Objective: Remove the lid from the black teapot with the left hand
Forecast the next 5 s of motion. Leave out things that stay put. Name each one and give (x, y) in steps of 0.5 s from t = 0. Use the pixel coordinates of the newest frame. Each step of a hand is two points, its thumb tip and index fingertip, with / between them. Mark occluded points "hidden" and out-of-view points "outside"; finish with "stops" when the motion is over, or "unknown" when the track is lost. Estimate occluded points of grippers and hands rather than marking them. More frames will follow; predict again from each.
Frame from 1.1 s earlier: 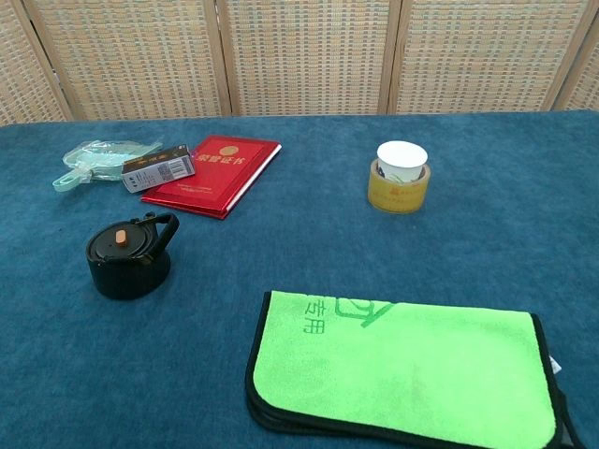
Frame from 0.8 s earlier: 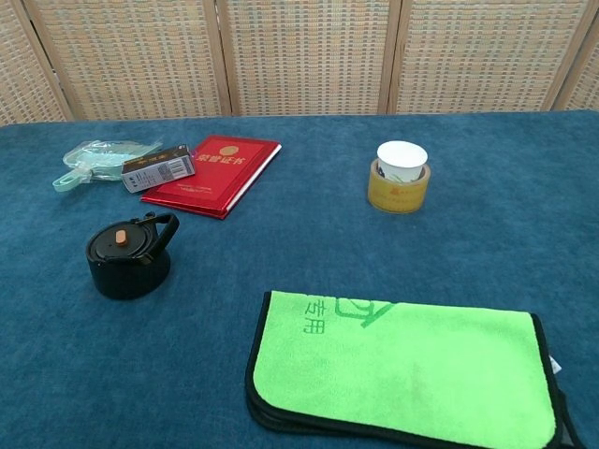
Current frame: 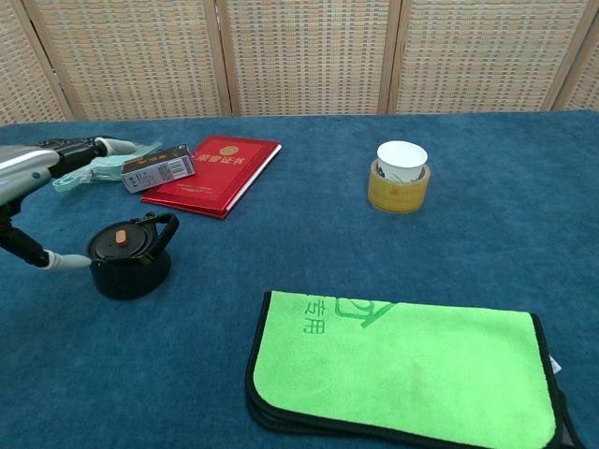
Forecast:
black teapot: (130, 258) (133, 255) (141, 246) (145, 239) stops
black lid with orange knob: (121, 241) (124, 239) (131, 231) (136, 226) (136, 226) (136, 226) (136, 226) (136, 226) (136, 225) (124, 217) (66, 210)
left robot hand: (91, 262)/(135, 148) (152, 267)/(194, 166) (180, 245)/(217, 153) (179, 221)/(209, 134) (135, 209)/(171, 127) (113, 224)/(143, 187) (119, 217)/(135, 203) (129, 223)/(140, 214) (134, 224)/(142, 216) (121, 213)/(127, 205) (62, 208)/(67, 199)

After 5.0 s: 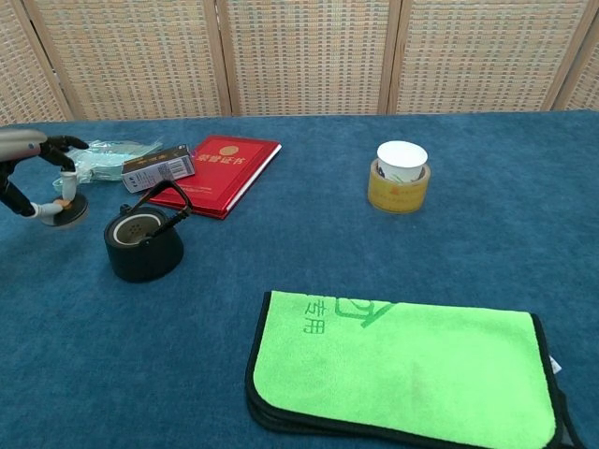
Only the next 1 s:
black lid with orange knob: (66, 210) (83, 249) (83, 249)
left robot hand: (62, 208)/(67, 199) (76, 244)/(109, 186) outside

